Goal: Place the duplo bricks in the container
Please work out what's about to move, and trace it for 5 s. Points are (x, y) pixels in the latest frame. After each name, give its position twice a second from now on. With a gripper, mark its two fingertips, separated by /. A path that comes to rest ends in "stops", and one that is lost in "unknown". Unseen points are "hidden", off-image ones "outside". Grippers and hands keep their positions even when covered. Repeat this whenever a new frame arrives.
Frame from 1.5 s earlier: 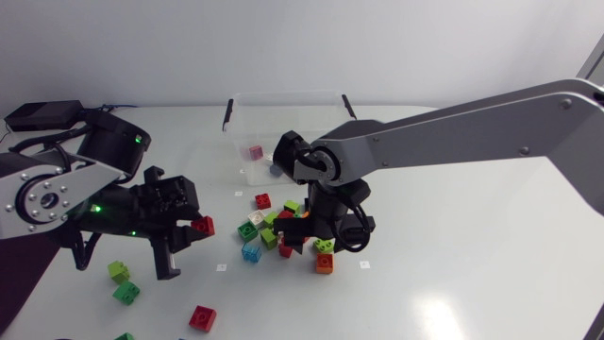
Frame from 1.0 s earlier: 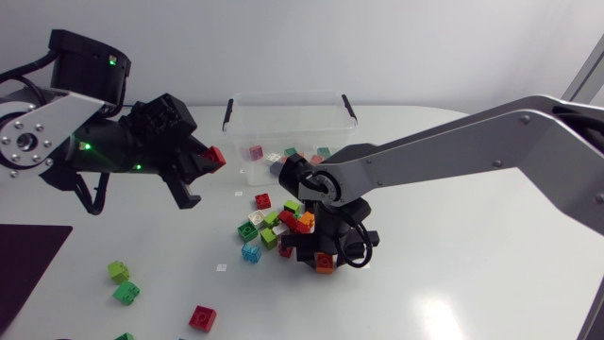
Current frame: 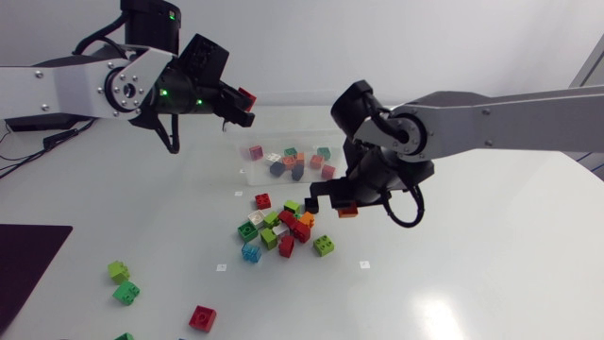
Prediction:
red duplo brick: (244, 99) (279, 135) (313, 171) (313, 171) (313, 171) (313, 171) (313, 171) (313, 171) hidden hidden hidden
orange duplo brick: (347, 209) (341, 163) (334, 117) hidden hidden (319, 146) (319, 146) (319, 146) (319, 146) (319, 146) hidden
red duplo brick: (202, 318) (202, 318) (202, 318) (202, 318) (202, 318) (202, 318) (202, 318) (204, 316) (210, 263) (216, 209) (226, 181)
robot's left gripper: (241, 100)/(252, 107) (230, 97)/(259, 112) (199, 129)/(228, 155) (195, 201)/(209, 240) (198, 250)/(195, 299) (206, 288)/(192, 337) (207, 298)/outside (207, 312)/(201, 331) (204, 283)/(202, 301) (217, 216)/(220, 232) (224, 146)/(233, 156)
robot's right gripper: (338, 212)/(353, 211) (333, 158)/(347, 157) (322, 118)/(335, 116) (315, 114)/(326, 110) (307, 106)/(331, 95) (316, 98)/(350, 82) (320, 176)/(354, 156) (326, 233)/(358, 211) (321, 255)/(349, 234) (313, 257)/(337, 239) (318, 253)/(329, 245)

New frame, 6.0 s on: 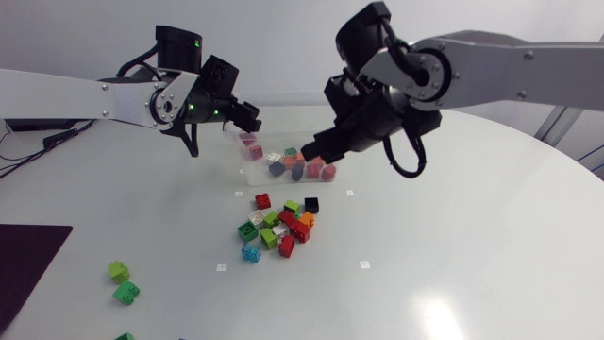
red duplo brick: (247, 139) (256, 158) stops
lime duplo brick: hidden (310, 115) (308, 110) (308, 141) (304, 151) hidden hidden hidden hidden (303, 151) hidden
lime duplo brick: (118, 272) (118, 272) (118, 272) (118, 272) (118, 272) (118, 272) (122, 264) (127, 254) (128, 248) (136, 230) (172, 175)
robot's left gripper: (238, 104)/(260, 117) (180, 88)/(215, 107) (139, 154)/(169, 177) (107, 187)/(130, 217) (100, 228)/(109, 264) (112, 255)/(118, 290) (121, 263)/(124, 283) (128, 260)/(130, 272) (131, 250)/(135, 262) (134, 238)/(138, 250) (174, 174)/(181, 185)
robot's right gripper: (322, 160)/(335, 154) (304, 120)/(318, 116) (298, 112)/(310, 108) (298, 113)/(324, 107) (297, 116)/(332, 106) (299, 141)/(336, 127) (301, 182)/(337, 165) (304, 210)/(339, 200) (305, 213)/(335, 207) (309, 211)/(339, 206) (307, 206)/(334, 202)

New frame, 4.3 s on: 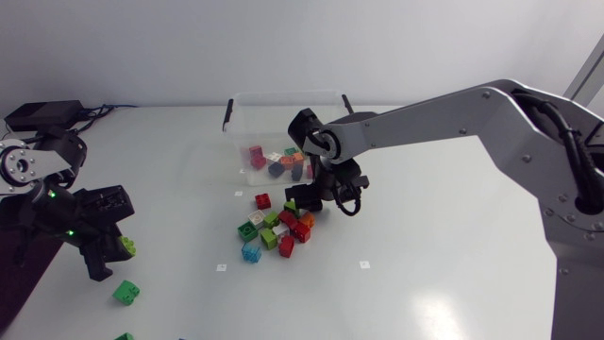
lime duplo brick: (125, 247) (154, 205) (199, 131) (230, 106) (252, 136) (269, 161) stops
black duplo brick: (313, 205) (314, 205) (317, 204) (323, 205) (330, 173) (333, 143) (319, 109) (311, 108) (307, 147) hidden hidden
robot's left gripper: (127, 249)/(131, 261) (155, 207)/(160, 219) (197, 137)/(206, 146) (226, 109)/(236, 116) (225, 104)/(251, 119) (165, 133)/(193, 157) (128, 217)/(147, 249) (113, 250)/(128, 285) (117, 284)/(135, 314) (120, 292)/(130, 303) (130, 271)/(136, 276)
robot's right gripper: (309, 211)/(339, 206) (305, 208)/(334, 203) (310, 207)/(330, 204) (317, 208)/(329, 206) (327, 169)/(341, 168) (324, 144)/(339, 143) (311, 103)/(325, 103) (301, 109)/(314, 108) (297, 114)/(328, 111) (295, 138)/(333, 128) (302, 207)/(332, 188)

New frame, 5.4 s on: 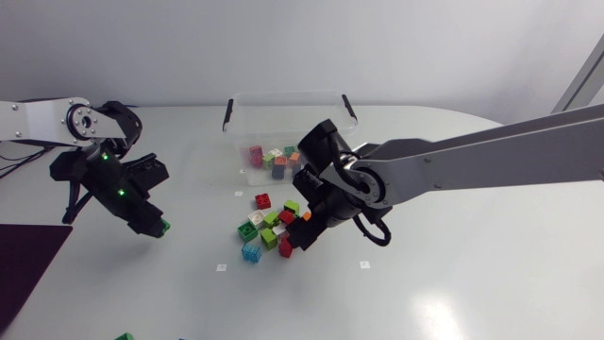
green duplo brick: (160, 227) (190, 178) (219, 139) (237, 124) (262, 124) (267, 167) stops
red duplo brick: (288, 220) (288, 220) (288, 221) (288, 222) hidden (327, 144) (320, 108) (313, 149) (306, 165) stops
robot's left gripper: (154, 235)/(160, 240) (186, 184)/(193, 189) (211, 146)/(219, 151) (241, 128)/(249, 133) (253, 114)/(268, 121) (213, 111)/(243, 127) (190, 144)/(214, 174) (215, 205)/(228, 239) (229, 214)/(242, 245) (239, 216)/(252, 245) (243, 227)/(251, 243)
robot's right gripper: (297, 238)/(322, 216) (300, 244)/(316, 228) (296, 240)/(307, 229) (303, 241)/(310, 234) (320, 208)/(328, 201) (318, 144)/(327, 139) (310, 106)/(319, 104) (301, 104)/(313, 101) (298, 107)/(330, 102) (317, 133)/(353, 125) (308, 199)/(340, 179)

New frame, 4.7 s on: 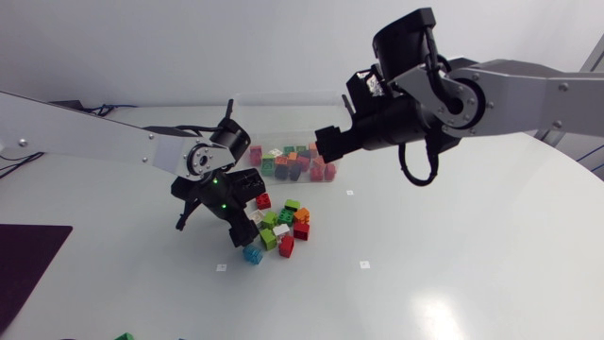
dark green duplo brick: hidden hidden hidden (219, 200) (225, 150) (232, 127) (240, 146) (248, 165) (253, 176) stops
red duplo brick: (301, 231) (301, 231) (301, 231) hidden hidden (298, 211) (304, 170) (309, 129) (312, 116) (312, 144) (314, 161)
lime duplo brick: (268, 239) (268, 239) (268, 239) (268, 239) (260, 241) stops
robot's left gripper: (240, 216)/(253, 243) (244, 230)/(249, 240) (231, 230)/(237, 240) (214, 201)/(220, 212) (219, 160)/(226, 171) (230, 112)/(240, 120) (250, 110)/(259, 116) (232, 107)/(260, 124) (213, 149)/(240, 177) (234, 212)/(253, 248) (229, 235)/(252, 265)
robot's right gripper: (316, 152)/(352, 141) (308, 214)/(334, 191) (305, 248)/(321, 225) (297, 247)/(311, 225) (301, 246)/(307, 236) (306, 238)/(310, 231) (324, 208)/(330, 201) (316, 139)/(323, 134) (308, 116)/(316, 113) (303, 114)/(323, 108) (307, 109)/(337, 99)

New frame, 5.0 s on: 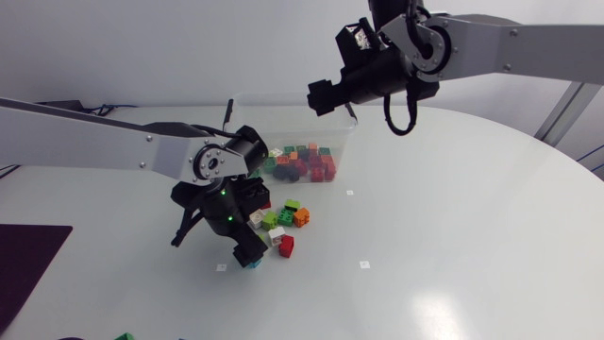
translucent blue duplo brick: (251, 257) (250, 257) (248, 255) (233, 232) (227, 214) hidden hidden hidden (256, 163) stops
orange duplo brick: (301, 216) (301, 216) (301, 216) (301, 216) (301, 217) (302, 219) (308, 218) (327, 183) (323, 137) (312, 113) (311, 111)
robot's left gripper: (229, 235)/(252, 265) (239, 250)/(259, 275) (245, 253)/(253, 263) (225, 232)/(234, 241) (219, 188)/(230, 196) (215, 142)/(227, 150) (225, 99)/(238, 105) (244, 102)/(257, 107) (228, 103)/(260, 119) (218, 142)/(246, 171) (234, 199)/(251, 235)
robot's right gripper: (307, 109)/(337, 99) (318, 151)/(350, 137) (320, 206)/(349, 186) (307, 240)/(332, 220) (296, 229)/(319, 211) (295, 222)/(311, 211) (307, 219)/(316, 213) (325, 184)/(336, 178) (318, 137)/(330, 132) (308, 111)/(320, 107) (303, 113)/(325, 107)

